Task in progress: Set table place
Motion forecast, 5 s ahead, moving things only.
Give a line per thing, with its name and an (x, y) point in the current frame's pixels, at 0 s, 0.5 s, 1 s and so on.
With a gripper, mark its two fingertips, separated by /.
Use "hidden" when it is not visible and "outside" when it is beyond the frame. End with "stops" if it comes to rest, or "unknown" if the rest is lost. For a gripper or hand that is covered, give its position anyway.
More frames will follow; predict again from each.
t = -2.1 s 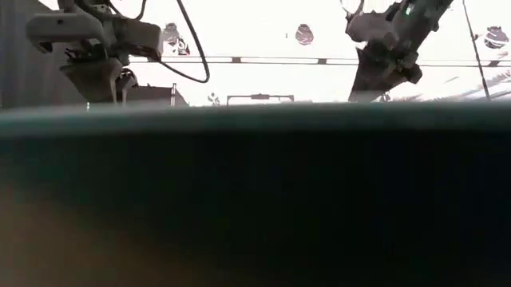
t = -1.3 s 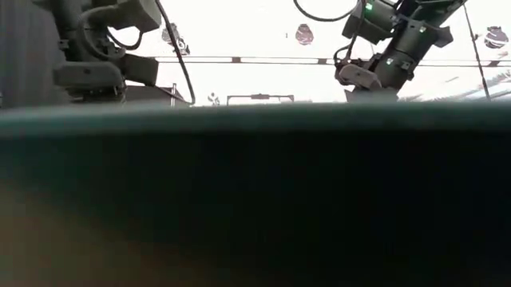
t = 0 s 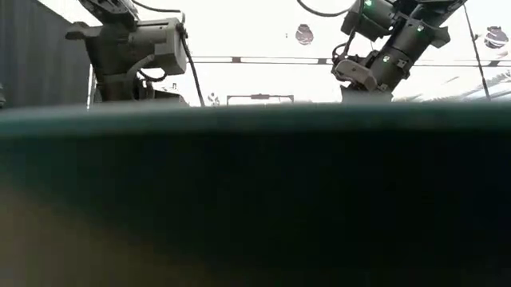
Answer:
teal plate: (279, 190) (279, 190) (279, 190) (279, 190) (279, 190) (279, 190) (279, 190) (279, 190) (263, 161) (255, 160) (255, 182)
left gripper: (137, 223)/(152, 221) (134, 195)/(145, 194) (112, 145)/(121, 143) (103, 176)/(113, 175) (103, 188)/(115, 187) (104, 193)/(115, 191) (103, 193)/(114, 191) (103, 193)/(114, 191) (103, 193)/(114, 191) (107, 183)/(118, 181) (113, 162)/(124, 160)
right gripper: (330, 149)/(343, 154) (337, 155)/(346, 158) (346, 161)/(354, 164) (368, 161)/(377, 165) (394, 163)/(404, 166) (402, 196)/(414, 199) (407, 192)/(418, 195) (406, 195)/(417, 198) (404, 206)/(416, 209) (400, 202)/(415, 206) (390, 184)/(408, 189)

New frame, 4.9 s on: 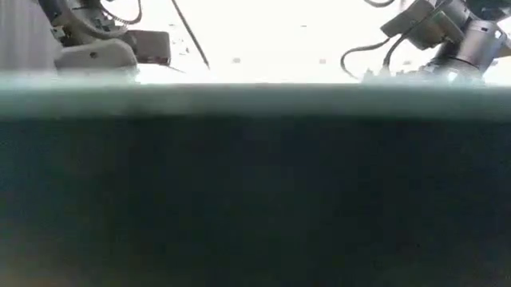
left gripper: (112, 169)/(123, 167) (118, 132)/(129, 131) (136, 139)/(145, 137) (151, 145)/(161, 143) (152, 150)/(161, 148) (136, 149)/(146, 147) (120, 147)/(130, 146) (102, 163)/(113, 162) (81, 179)/(94, 178) (85, 176)/(98, 174) (80, 172)/(93, 171)
right gripper: (395, 195)/(413, 200) (371, 140)/(389, 146) (330, 132)/(346, 139) (304, 124)/(317, 133) (296, 115)/(308, 124) (317, 133)/(329, 140) (339, 151)/(350, 156) (356, 147)/(366, 151) (361, 163)/(370, 166) (368, 165)/(377, 168) (380, 164)/(390, 166)

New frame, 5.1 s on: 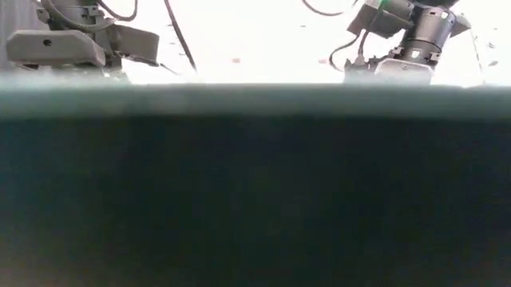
left gripper: (78, 171)/(91, 170) (78, 171)/(91, 169) (78, 172)/(91, 170) (77, 175)/(92, 173) (77, 178)/(92, 176) (94, 170)/(111, 168) (124, 155)/(142, 152) (154, 140)/(173, 137) (158, 136)/(177, 133) stops
right gripper: (383, 163)/(393, 166) (395, 158)/(405, 160) (403, 155)/(413, 157) (403, 155)/(415, 157) (403, 155)/(417, 158) (404, 163)/(419, 166) (406, 176)/(423, 178) (407, 189)/(426, 191) (402, 199)/(421, 201) (400, 206)/(419, 208) (393, 212)/(410, 214)

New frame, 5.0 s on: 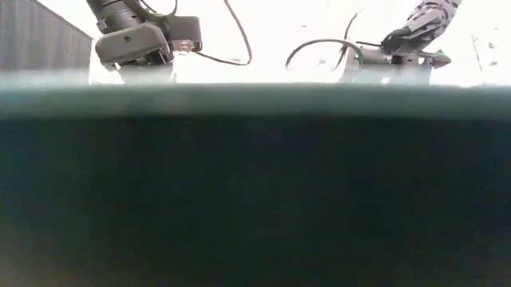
teal plate: (255, 182) (255, 182) (255, 182) (255, 181) (255, 179) (255, 179) (255, 179) (255, 179) (255, 172) (255, 160) (255, 148)
left gripper: (155, 134)/(174, 131) (152, 134)/(171, 130) (152, 135)/(171, 132) (142, 167)/(161, 164) (132, 199)/(151, 196) (141, 224)/(161, 221) (143, 238)/(160, 234) (136, 242)/(150, 238) (129, 242)/(143, 239) (125, 241)/(138, 238) (121, 239)/(133, 236)
right gripper: (393, 212)/(410, 214) (372, 198)/(390, 200) (339, 163)/(357, 167) (297, 163)/(314, 169) (255, 163)/(271, 170) (296, 197)/(312, 202) (318, 214)/(333, 217) (320, 220)/(332, 223) (318, 222)/(329, 226) (315, 221)/(325, 224) (312, 220)/(322, 223)

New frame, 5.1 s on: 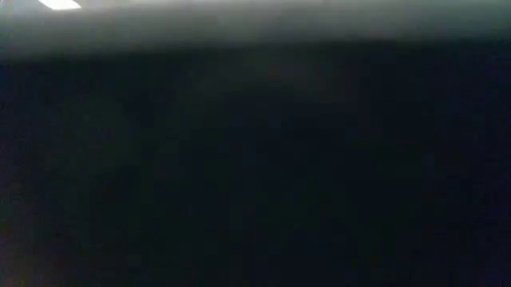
left gripper: (120, 239)/(133, 236) (120, 239)/(133, 236) (120, 239)/(133, 236) (120, 239)/(133, 236) (120, 239)/(133, 236) (120, 239)/(133, 236) (120, 239)/(133, 236) (120, 239)/(133, 236) (117, 239)/(129, 236) (109, 241)/(122, 238) (92, 245)/(106, 242)
right gripper: (311, 219)/(321, 222) (311, 219)/(321, 222) (311, 219)/(321, 222) (311, 219)/(321, 222) (311, 219)/(321, 222) (311, 219)/(321, 222) (311, 219)/(321, 222) (311, 219)/(321, 222) (305, 219)/(315, 222) (297, 217)/(307, 221) (286, 215)/(296, 218)

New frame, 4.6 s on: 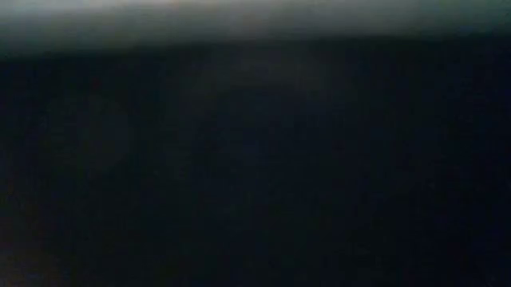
teal plate: (255, 143) (255, 144) (255, 145) (255, 145) (257, 156) (259, 171) (259, 171) (259, 171) (259, 168) stops
left gripper: (108, 242)/(121, 238) (88, 246)/(102, 242) (66, 252)/(81, 249) (54, 258)/(69, 254) (51, 261)/(65, 258) stops
right gripper: (295, 217)/(305, 220) (284, 215)/(294, 218) (272, 212)/(282, 215) (261, 210)/(271, 213) (253, 206)/(263, 210) (243, 198)/(253, 201) (225, 178)/(235, 182) (226, 192)/(235, 196) (227, 201)/(237, 205) (228, 195)/(238, 199) (226, 184)/(238, 188)

